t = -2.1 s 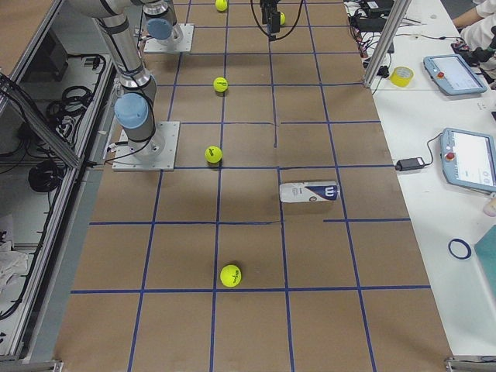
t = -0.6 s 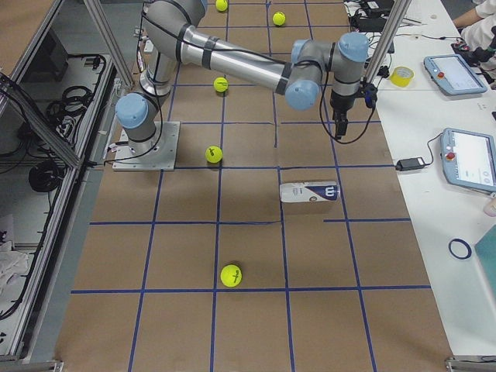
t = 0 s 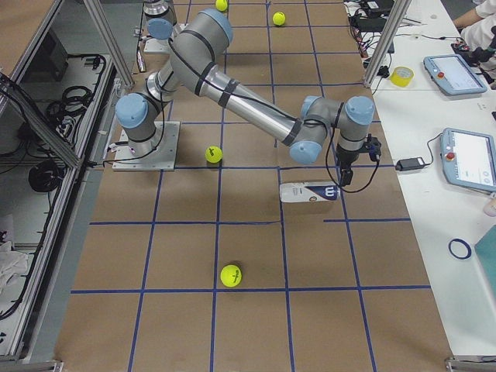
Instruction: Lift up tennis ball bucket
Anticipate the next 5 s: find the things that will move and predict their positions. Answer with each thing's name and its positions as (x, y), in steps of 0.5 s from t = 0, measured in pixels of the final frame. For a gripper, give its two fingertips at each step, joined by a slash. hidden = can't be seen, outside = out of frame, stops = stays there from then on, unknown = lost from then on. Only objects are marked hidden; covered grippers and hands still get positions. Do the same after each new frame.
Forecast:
white and blue tennis ball can: (309, 192) (309, 192) (309, 192) (305, 158) (299, 114) (294, 71) (289, 68) (285, 67) stops
robot's right gripper: (339, 166)/(341, 185) (331, 179)/(333, 198) (328, 182)/(331, 199) (325, 157)/(331, 172) (308, 85)/(320, 93) (288, 57)/(303, 58) (279, 55)/(292, 53) (274, 52)/(287, 51) (280, 41)/(298, 40) (288, 22)/(305, 30) (277, 24)/(287, 36)

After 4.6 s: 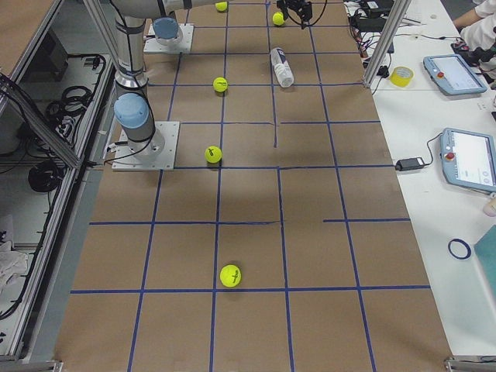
white and blue tennis ball can: (282, 67) (282, 67) (282, 67) (282, 67) (282, 67) (282, 67) (282, 67) (289, 58) (296, 48) (303, 37) (303, 38)
robot's left gripper: outside (275, 0)/(280, 4) (278, 20)/(284, 22) (278, 38)/(284, 38) (276, 48)/(282, 47) (276, 53)/(282, 52) (277, 55)/(283, 53) (279, 57)/(283, 55) (296, 42)/(298, 42) (310, 25)/(310, 25) (307, 20)/(308, 21)
robot's right gripper: (287, 21)/(303, 29) (278, 26)/(286, 38) (279, 31)/(282, 45) (280, 30)/(284, 45) (282, 31)/(285, 46) stops

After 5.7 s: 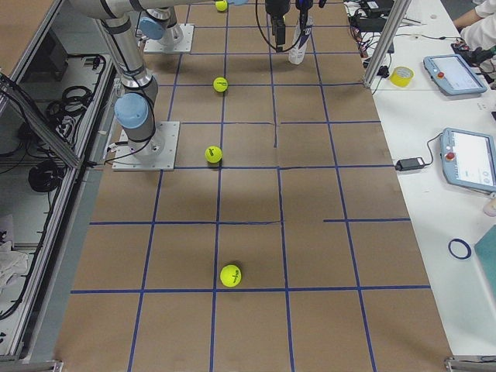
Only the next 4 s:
robot's left gripper: (304, 34)/(304, 34) (302, 38)/(302, 39) (302, 36)/(301, 41) (300, 19)/(299, 30) outside/(297, 4) outside outside outside outside

